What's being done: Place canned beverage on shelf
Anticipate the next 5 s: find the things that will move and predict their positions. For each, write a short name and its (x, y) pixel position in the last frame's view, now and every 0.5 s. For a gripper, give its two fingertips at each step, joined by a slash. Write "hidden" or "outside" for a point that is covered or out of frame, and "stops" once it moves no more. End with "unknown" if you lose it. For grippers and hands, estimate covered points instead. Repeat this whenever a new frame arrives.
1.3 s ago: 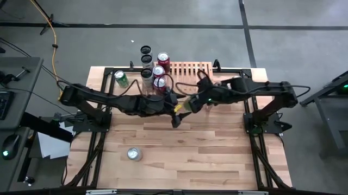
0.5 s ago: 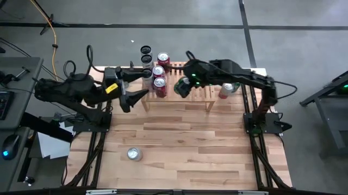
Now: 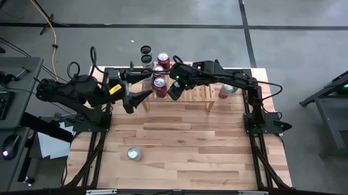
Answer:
robot's left gripper: (148, 75)/(152, 90) (148, 74)/(151, 88) (147, 73)/(151, 88) (147, 73)/(151, 88) (140, 69)/(144, 84) (143, 83)/(145, 98) (142, 84)/(143, 98) (142, 83)/(143, 97) stops
robot's right gripper: (172, 89)/(180, 81) (172, 86)/(180, 79) (169, 87)/(178, 80) (168, 87)/(178, 78) (182, 83)/(190, 71) (200, 91)/(208, 79) (204, 102)/(209, 92) (215, 77)/(226, 75) (235, 74)/(246, 80) (231, 73)/(241, 79) (230, 76)/(240, 82)

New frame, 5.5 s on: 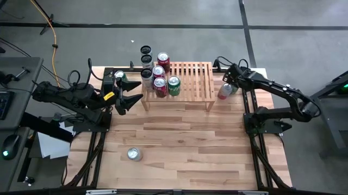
green soda can: (233, 85) (218, 77) (203, 70) (184, 70) (178, 71) stops
robot's left gripper: (142, 83)/(143, 94) (142, 83)/(143, 94) (141, 83)/(143, 94) (141, 82)/(143, 93) (141, 82)/(143, 93) (141, 81)/(143, 92) (141, 81)/(143, 92) (141, 81)/(143, 92) (141, 81)/(143, 93) (144, 83)/(149, 99) (149, 100)/(149, 101)
robot's right gripper: (231, 79)/(240, 83) (233, 54)/(243, 55) (204, 62)/(213, 59) (178, 69)/(186, 64) (174, 69)/(182, 65) (172, 71)/(180, 67) (169, 72)/(180, 66) (174, 59)/(184, 51) (191, 58)/(192, 57) (188, 66)/(188, 65) (186, 61)/(186, 61)

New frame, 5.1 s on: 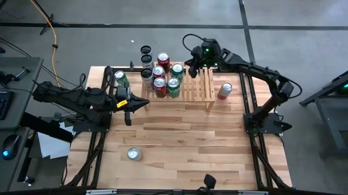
robot's right gripper: (184, 63)/(184, 63) (185, 71)/(185, 71) (181, 76)/(181, 76) (180, 69)/(180, 69) (179, 54)/(179, 54) (173, 57)/(173, 57) (172, 64)/(172, 64) (171, 67)/(171, 67) (172, 51)/(172, 51) (171, 57)/(171, 57) (170, 60)/(170, 60)

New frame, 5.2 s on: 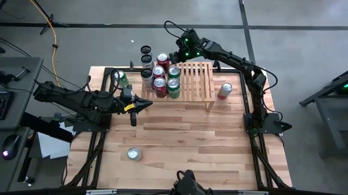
robot's left gripper: (153, 103)/(153, 103) (153, 102)/(153, 102) (153, 103)/(153, 103) (153, 102)/(153, 102) (153, 102)/(153, 102) (153, 101)/(153, 101) (153, 110)/(153, 110) (153, 109)/(153, 109) (153, 108)/(153, 110) (154, 106)/(153, 110) (154, 100)/(153, 113)
robot's right gripper: (169, 60)/(169, 60) (167, 60)/(167, 60) (170, 60)/(170, 60) (179, 51)/(179, 51) (207, 67)/(207, 67) (207, 96)/(207, 96) (198, 104)/(198, 104) stops

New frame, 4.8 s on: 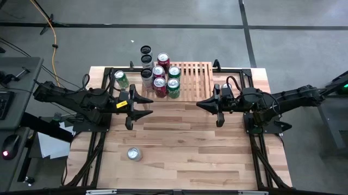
robot's left gripper: (154, 102)/(153, 111) (154, 99)/(153, 114) (131, 66)/(139, 78) (111, 64)/(124, 69) (107, 78)/(121, 78) (107, 77)/(120, 74) (113, 73)/(125, 71) (113, 75)/(125, 74) (114, 78)/(125, 76) (115, 78)/(126, 75) (118, 79)/(127, 77)

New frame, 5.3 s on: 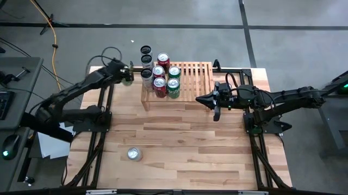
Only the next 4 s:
green soda can: (125, 76) (119, 92) (127, 97) (149, 107) (155, 124) (160, 136) (164, 138) stops
robot's left gripper: (119, 76)/(128, 75) (113, 88)/(120, 90) (122, 89)/(119, 92) (152, 103)/(147, 113) (161, 123)/(154, 138) (161, 129)/(152, 143) (167, 132)/(159, 145) (170, 131)/(162, 143) (169, 129)/(162, 142)
robot's right gripper: (196, 99)/(196, 99) (196, 100)/(196, 100) (195, 102)/(195, 102) (195, 101)/(195, 101) (191, 108)/(189, 104) (177, 130)/(174, 115) (172, 141)/(167, 126) (171, 146)/(166, 132) (170, 144)/(165, 131)

